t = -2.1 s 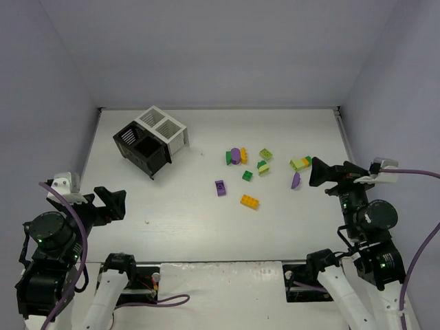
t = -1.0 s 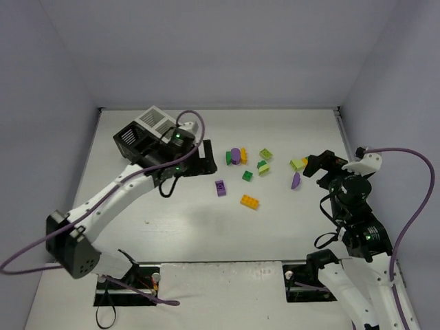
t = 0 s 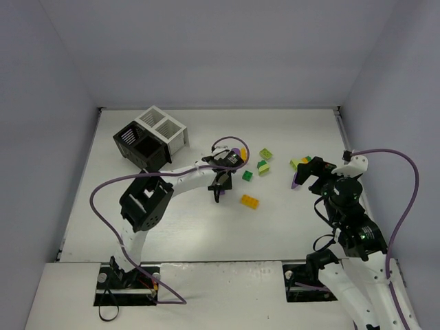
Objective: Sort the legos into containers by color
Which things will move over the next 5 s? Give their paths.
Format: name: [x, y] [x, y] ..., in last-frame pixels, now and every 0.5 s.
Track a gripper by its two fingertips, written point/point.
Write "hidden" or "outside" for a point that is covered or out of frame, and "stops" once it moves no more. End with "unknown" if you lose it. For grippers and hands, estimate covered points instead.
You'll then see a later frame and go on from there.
purple rectangular lego brick: [220, 188] [174, 161] [135, 139] [134, 138] [135, 136] hidden hidden hidden hidden hidden hidden
orange lego brick: [250, 201] [250, 201] [250, 201] [250, 201] [250, 201] [250, 201] [250, 201] [250, 201] [244, 196] [239, 190] hidden
robot's left gripper: [216, 188]/[225, 188] [188, 154]/[196, 152] [128, 136]/[135, 133] [129, 135]/[136, 132] [128, 136]/[139, 132] [146, 136]/[162, 133] [222, 173]/[244, 181] [241, 194]/[260, 204] [243, 196]/[257, 202] [204, 155]/[220, 156] [148, 106]/[164, 104]
robot's right gripper: [299, 164]/[326, 172] [299, 164]/[326, 172] [296, 165]/[322, 172] [293, 167]/[319, 173] [291, 168]/[317, 173] stops

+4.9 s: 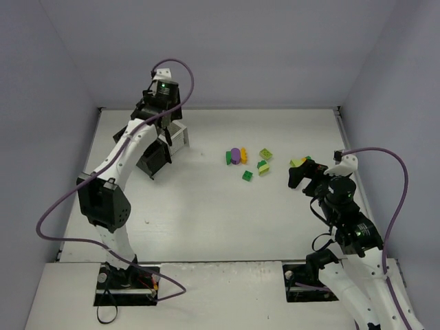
robot's left gripper: [158, 114]/[174, 113] [145, 112]/[160, 111] [143, 116]/[163, 113] [159, 119]/[180, 118] [233, 157]/[253, 165] [236, 175]/[252, 183] [241, 175]/[247, 178] [175, 138]/[183, 138] [142, 145]/[150, 144] [142, 146]/[155, 144] [178, 145]/[191, 146]

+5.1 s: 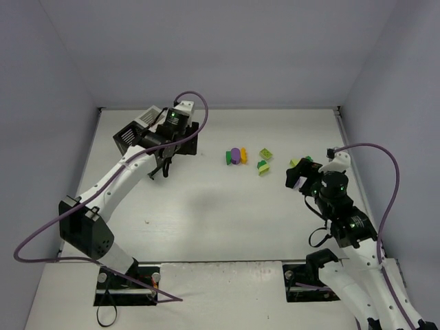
purple curved lego piece: [296, 181] [296, 181] hidden [296, 181] hidden [283, 175] [249, 165] [227, 171] [223, 172] [217, 171] [212, 171]
robot's left gripper: [180, 145]/[194, 147] [172, 152]/[186, 154] [167, 150]/[181, 153] [167, 150]/[181, 153] [167, 151]/[181, 153] [169, 151]/[183, 154] [181, 150]/[202, 155] [206, 159]/[222, 161] [214, 160]/[227, 163] [223, 168]/[228, 169] [186, 151]/[193, 150]
robot's right gripper: [288, 171]/[312, 176] [276, 160]/[296, 163] [276, 162]/[293, 165] [292, 176]/[309, 183] [290, 184]/[300, 188] [287, 179]/[293, 180] [246, 174]/[250, 171] [229, 177]/[233, 173] [224, 178]/[228, 174] [223, 178]/[227, 174] [222, 180]/[238, 168]

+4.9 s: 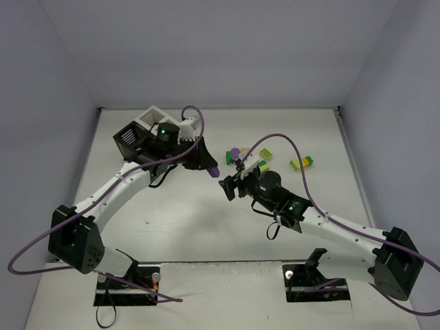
purple curved lego piece: [212, 171] hidden hidden [134, 136] [136, 138] hidden hidden hidden hidden hidden hidden
lime green lego brick: [265, 154] [265, 154] hidden hidden [265, 154] [265, 154] [265, 154] hidden hidden hidden [234, 169]
robot's left gripper: [209, 162]/[215, 163] [130, 127]/[138, 124] [123, 120]/[131, 118] [123, 131]/[135, 127] [124, 125]/[144, 118] [159, 154]/[181, 155] [160, 158]/[182, 161] [162, 158]/[183, 161] [162, 158]/[184, 161] [166, 159]/[187, 162] [189, 163]/[207, 164]
robot's right gripper: [220, 181]/[235, 168] [229, 176]/[247, 165] [243, 169]/[262, 160] [252, 166]/[272, 160] [267, 162]/[278, 161] [265, 151]/[279, 150] [263, 148]/[274, 144] [259, 155]/[270, 150] [262, 158]/[268, 156] [263, 158]/[269, 155] [234, 167]/[240, 161]

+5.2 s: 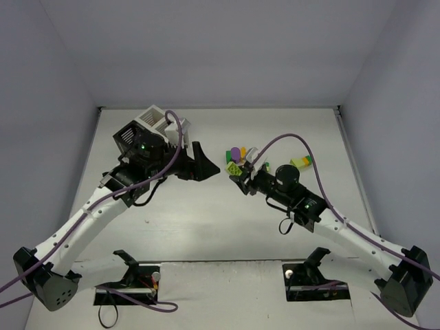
lime green lego brick: [234, 169] [236, 173] [231, 175] [194, 150] hidden hidden [153, 120] [154, 120] [154, 120] [154, 119] [159, 120]
robot's left gripper: [202, 167]/[219, 170] [218, 171]/[237, 174] [229, 171]/[234, 172] [190, 146]/[196, 146] [149, 112]/[155, 110] [145, 108]/[151, 107] [147, 115]/[153, 114] [148, 115]/[153, 114] [148, 116]/[153, 115] [150, 116]/[155, 115] [157, 114]/[163, 113]
robot's right gripper: [231, 175]/[236, 168] [231, 178]/[236, 171] [229, 179]/[234, 172] [228, 181]/[241, 168] [244, 171]/[259, 164] [245, 171]/[260, 166] stops

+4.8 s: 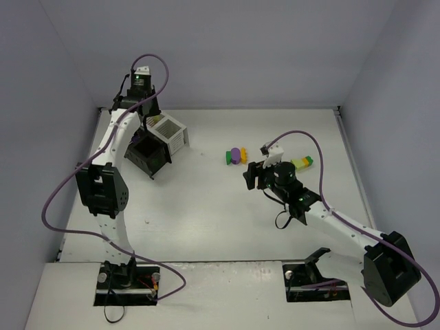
lime green lego brick: [154, 117] [168, 125] [168, 130] [168, 132] [169, 132] hidden hidden hidden hidden hidden hidden
robot's left gripper: [151, 113]/[157, 112] [165, 121]/[171, 121] [164, 127]/[170, 127] [164, 129]/[170, 128] [165, 127]/[171, 127] [160, 127]/[176, 127] [155, 122]/[177, 121] [151, 142]/[175, 142] [162, 155]/[185, 156] stops
robot's right gripper: [245, 173]/[260, 168] [245, 173]/[260, 168] [245, 173]/[260, 168] [245, 174]/[260, 168] [245, 174]/[260, 168] [245, 174]/[260, 169] [246, 173]/[262, 169] [260, 167]/[275, 167] [256, 172]/[274, 173] [257, 173]/[273, 175] [258, 169]/[269, 171]

